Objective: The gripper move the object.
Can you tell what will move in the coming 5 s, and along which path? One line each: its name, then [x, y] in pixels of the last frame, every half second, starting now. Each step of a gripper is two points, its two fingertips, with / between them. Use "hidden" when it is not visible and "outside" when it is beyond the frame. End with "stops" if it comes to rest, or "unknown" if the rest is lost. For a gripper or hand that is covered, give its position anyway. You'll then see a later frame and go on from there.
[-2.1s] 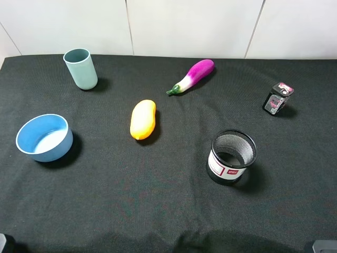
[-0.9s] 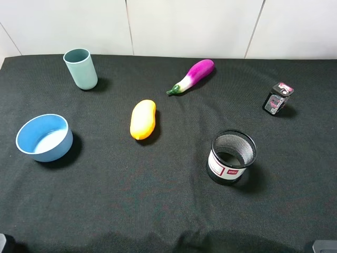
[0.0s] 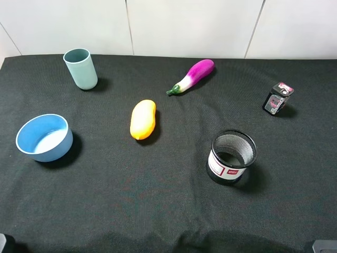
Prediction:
black robot gripper: outside outside outside [286, 133]/[333, 135] [269, 140]/[319, 141] [248, 141]/[295, 140] [241, 145]/[285, 144] [238, 155]/[280, 154] [238, 157]/[279, 157] [239, 158]/[279, 158] [250, 159]/[268, 158]

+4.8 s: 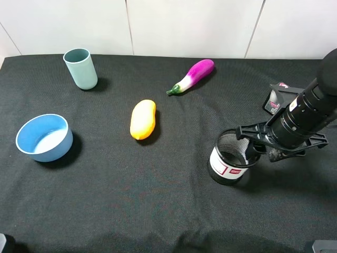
black mesh pen holder with white label: [234, 157] [239, 157] [242, 157] [243, 159] [247, 156] [254, 141] [260, 123] [260, 92] [247, 65] [242, 50] [238, 53]
black robot gripper: [247, 159]/[271, 158] [253, 159]/[264, 159] [256, 159]/[260, 159] [257, 162]/[261, 162] [261, 160]/[266, 160] [268, 144]/[273, 145] [274, 125]/[279, 125] [273, 90]/[278, 91] [259, 62]/[263, 63] [253, 47]/[257, 49] [249, 52]/[252, 53]

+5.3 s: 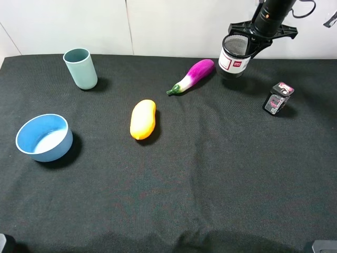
black mesh pen holder with white label: [235, 56] [237, 65] [238, 68] stops
black robot gripper: [246, 56]/[249, 57] [247, 62]/[250, 64] [246, 64]/[253, 65] [237, 63]/[264, 64] [240, 47]/[274, 48] [245, 28]/[282, 27] [255, 18]/[297, 17] [272, 26]/[316, 25] [291, 42]/[334, 42] [307, 65]/[336, 66] outside

